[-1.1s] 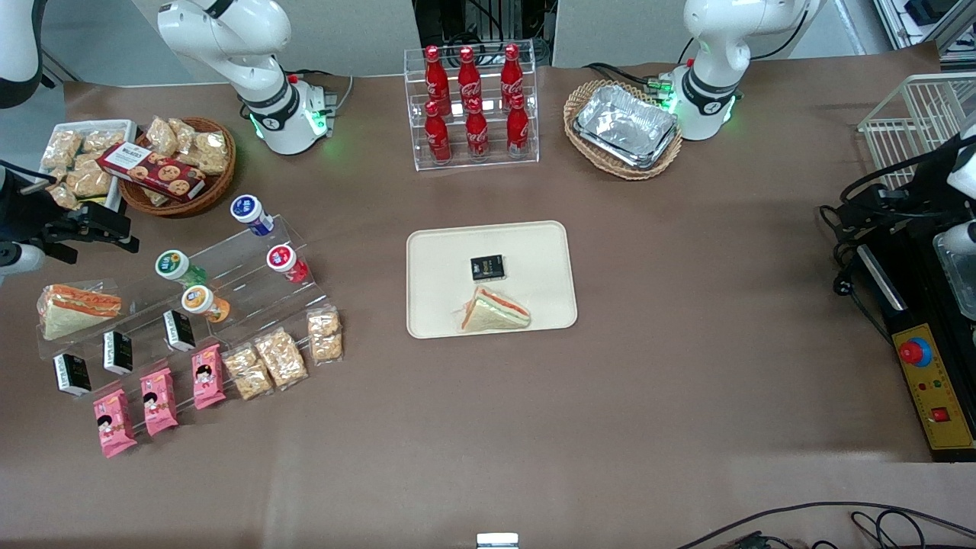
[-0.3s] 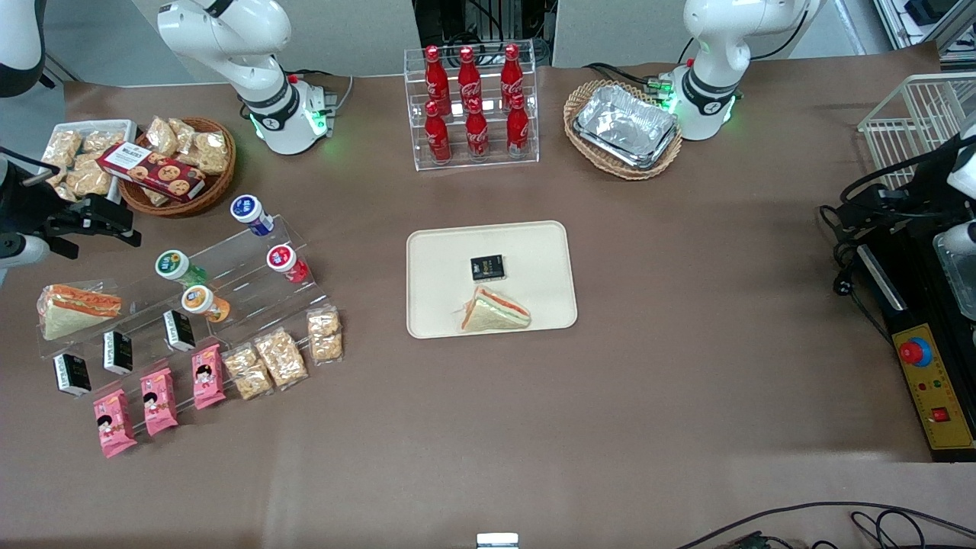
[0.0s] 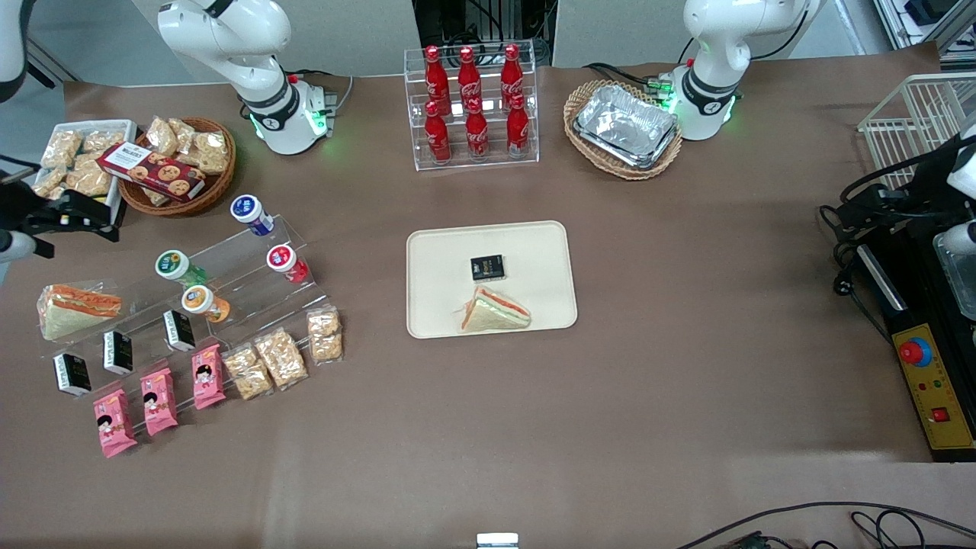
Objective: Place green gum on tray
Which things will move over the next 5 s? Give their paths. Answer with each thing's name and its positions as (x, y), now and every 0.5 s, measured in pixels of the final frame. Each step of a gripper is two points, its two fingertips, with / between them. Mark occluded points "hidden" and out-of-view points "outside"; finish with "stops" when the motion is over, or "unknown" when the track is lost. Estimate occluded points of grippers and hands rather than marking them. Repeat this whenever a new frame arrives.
green gum bottle: (181, 270) (181, 270) (181, 270) (181, 270) (181, 270) (181, 270) (181, 270) (181, 270) (172, 263) (157, 252) (174, 222)
gripper: (60, 252)/(118, 237) (61, 234)/(115, 220) (80, 225)/(132, 212) (125, 254)/(172, 242) (149, 266)/(194, 255) (158, 270)/(201, 259) (156, 274)/(197, 263) (161, 277)/(195, 269) (165, 277)/(193, 270) (147, 266)/(176, 259) (110, 216)/(145, 207)

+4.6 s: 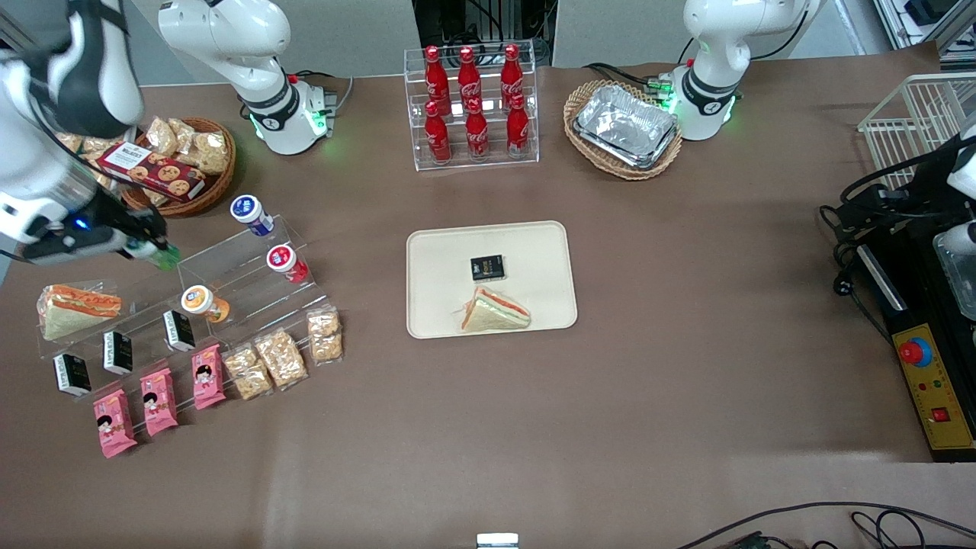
green gum bottle: (154, 250) (179, 216) (285, 192) hidden hidden hidden hidden (436, 256) stops
gripper: (137, 257)/(167, 249) (121, 210)/(156, 202) (257, 182)/(291, 178) (379, 212)/(408, 211) (414, 246)/(439, 246) (423, 258)/(446, 259) (417, 256)/(455, 258) (412, 259)/(452, 261) (381, 238)/(429, 239) (283, 261)/(339, 257) (141, 282)/(200, 269)

